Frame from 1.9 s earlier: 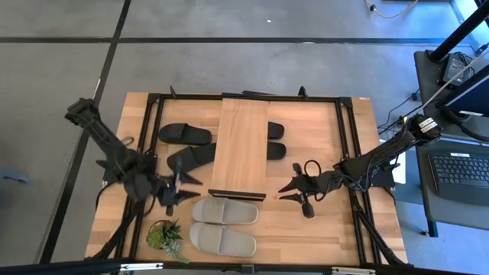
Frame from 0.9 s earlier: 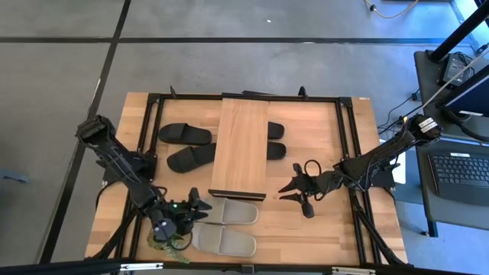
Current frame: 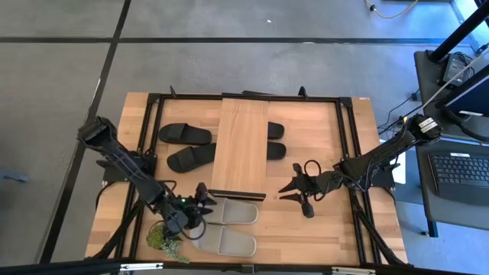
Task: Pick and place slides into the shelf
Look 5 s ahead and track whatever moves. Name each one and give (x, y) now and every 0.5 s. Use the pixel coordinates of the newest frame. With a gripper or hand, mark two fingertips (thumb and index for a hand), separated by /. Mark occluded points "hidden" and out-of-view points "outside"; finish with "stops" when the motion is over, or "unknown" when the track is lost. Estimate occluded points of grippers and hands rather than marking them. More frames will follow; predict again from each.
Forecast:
beige slide sandal: (225, 212) (225, 212) (225, 212) (225, 212) (226, 212) (224, 215) (223, 218) (224, 225) (229, 229) (238, 203) (245, 153)
robot's left gripper: (217, 204)/(213, 211) (212, 211)/(207, 217) (208, 206)/(204, 212) (213, 201)/(209, 208) (212, 204)/(211, 207) (211, 205)/(211, 206) (210, 206)/(210, 206) (211, 210)/(211, 210) (210, 219)/(210, 219) (220, 190)/(220, 190) (225, 136)/(225, 136)

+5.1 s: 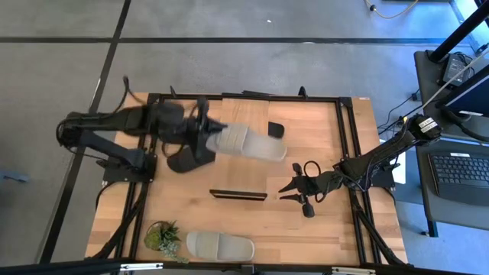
beige slide sandal: (246, 143) (249, 112) (251, 101) (250, 104) (248, 104) (246, 102) (244, 105) stops
human hand: outside outside (195, 258)/(180, 246) (194, 256)/(180, 245) (193, 254)/(179, 244) (192, 255)/(175, 246) (189, 257)/(174, 248) (184, 259)/(171, 251) (173, 270)/(162, 262) outside outside
robot's left gripper: (226, 126)/(226, 126) (233, 97)/(233, 97) (237, 89)/(237, 89) (236, 92)/(236, 92) (235, 92)/(235, 92) (231, 92)/(231, 92) (229, 91)/(228, 94) (229, 89)/(228, 96) (224, 92)/(223, 101) (222, 101)/(221, 110) (222, 102)/(220, 111)
robot's right gripper: (280, 198)/(279, 193) (275, 182)/(275, 176) (276, 180)/(276, 174) (276, 179)/(276, 174) (275, 175)/(276, 170) (274, 171)/(276, 166) (274, 171)/(276, 166) (274, 171)/(276, 166) (272, 158)/(274, 153) (274, 134)/(275, 130) (265, 132)/(266, 128)

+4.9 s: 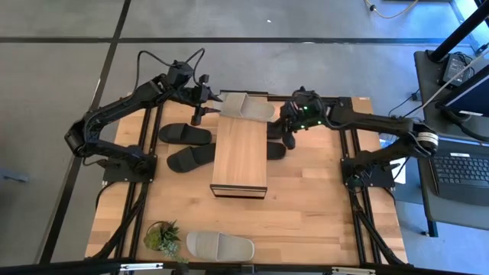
robot's left gripper: (222, 102)/(220, 111) (222, 102)/(220, 111) (220, 102)/(219, 111) (219, 104)/(218, 112) (224, 115)/(221, 124) (218, 154)/(214, 162) (208, 193)/(203, 202) (204, 219)/(198, 225) (205, 229)/(199, 235) (202, 228)/(197, 235) (195, 214)/(190, 221)
robot's right gripper: (268, 132)/(268, 128) (258, 131)/(259, 127) (261, 122)/(262, 118) (260, 120)/(261, 116) (264, 130)/(264, 125) (272, 156)/(272, 151) (280, 186)/(280, 182) (280, 205)/(279, 200) stops

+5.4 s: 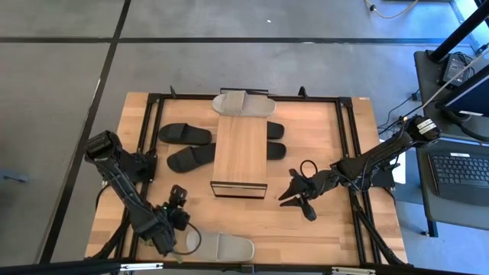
robot's left gripper: (186, 200)/(183, 208) (176, 191)/(174, 199) (188, 195)/(186, 202) (208, 221)/(203, 227) (205, 228)/(200, 234) (205, 230)/(199, 236) (209, 231)/(203, 237) (214, 230)/(209, 236) stops
robot's right gripper: (280, 205)/(279, 201) (280, 205)/(279, 201) (280, 205)/(278, 201) (280, 205)/(278, 201) (280, 205)/(278, 201) (280, 205)/(278, 201) (280, 206)/(278, 201) (280, 205)/(278, 201) (280, 206)/(278, 202) (280, 227)/(279, 223) (269, 249)/(267, 244)

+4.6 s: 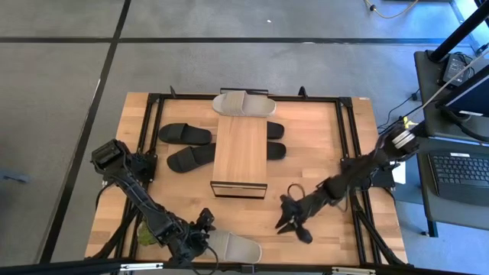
beige slide sandal: (228, 247) (228, 247) (228, 247) (228, 247) (227, 247) (228, 247) (229, 234) (232, 206) (238, 160) (241, 137) (244, 125)
robot's left gripper: (216, 229)/(211, 235) (216, 228)/(211, 235) (217, 229)/(212, 236) (219, 230)/(214, 237) (218, 230)/(215, 234) (218, 230)/(218, 230) (219, 222)/(219, 222) (217, 192)/(217, 192) (222, 143)/(222, 143) (228, 121)/(228, 121) (228, 108)/(228, 108)
robot's right gripper: (278, 234)/(276, 229) (267, 251)/(265, 247) (264, 256)/(263, 252) (260, 251)/(259, 246) (260, 250)/(259, 246) (261, 253)/(260, 248) (271, 253)/(268, 248) (280, 236)/(276, 231) (279, 206)/(276, 202) (290, 179)/(287, 174) (294, 177)/(291, 172)

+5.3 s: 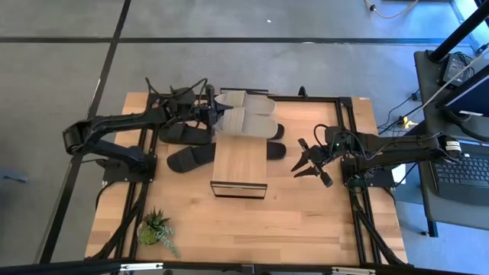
robot's left gripper: (232, 108)/(232, 108) (233, 110)/(233, 110) (228, 109)/(228, 109) (228, 110)/(228, 111) (228, 111)/(228, 112) (228, 111)/(228, 112) (229, 113)/(229, 116) (228, 108)/(228, 114) (230, 109)/(229, 118) (228, 105)/(229, 114) (228, 104)/(229, 114)

